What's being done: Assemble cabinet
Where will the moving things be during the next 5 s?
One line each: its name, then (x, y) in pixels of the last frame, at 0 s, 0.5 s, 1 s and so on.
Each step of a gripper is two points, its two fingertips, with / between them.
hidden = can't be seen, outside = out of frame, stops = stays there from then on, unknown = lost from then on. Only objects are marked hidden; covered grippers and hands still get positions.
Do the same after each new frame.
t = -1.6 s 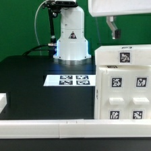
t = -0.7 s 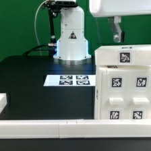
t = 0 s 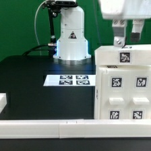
gripper: (121, 46)/(133, 42) (120, 56)/(136, 50) (119, 55)/(135, 52) (115, 54)/(141, 55) (115, 53)/(142, 56) (120, 53)/(138, 57) (124, 53)/(131, 58) (127, 50)/(135, 55) (122, 40)/outside (119, 42)/outside (118, 43)/outside

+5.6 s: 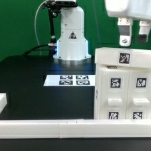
white cabinet top: (126, 58) (125, 58) (125, 59) (129, 59) (128, 59) (127, 59) (126, 59) (127, 59) (126, 59) stops
gripper: (127, 44)/(141, 43) (120, 54)/(134, 51) (120, 54)/(133, 52) (115, 53)/(140, 54) (115, 52)/(142, 55) (117, 52)/(138, 56) (121, 52)/(132, 56) (131, 52)/(126, 55) (124, 47)/(137, 49) (124, 42)/outside (115, 46)/outside

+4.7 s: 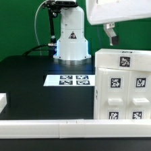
gripper: (118, 44)/outside (113, 47)/outside (107, 45)/(143, 41) (117, 47)/(135, 44) (119, 59)/(134, 55) (118, 58)/(134, 56) (113, 57)/(140, 59) (114, 56)/(141, 60) (118, 54)/(138, 60) (122, 54)/(131, 60) (123, 53)/(131, 61)

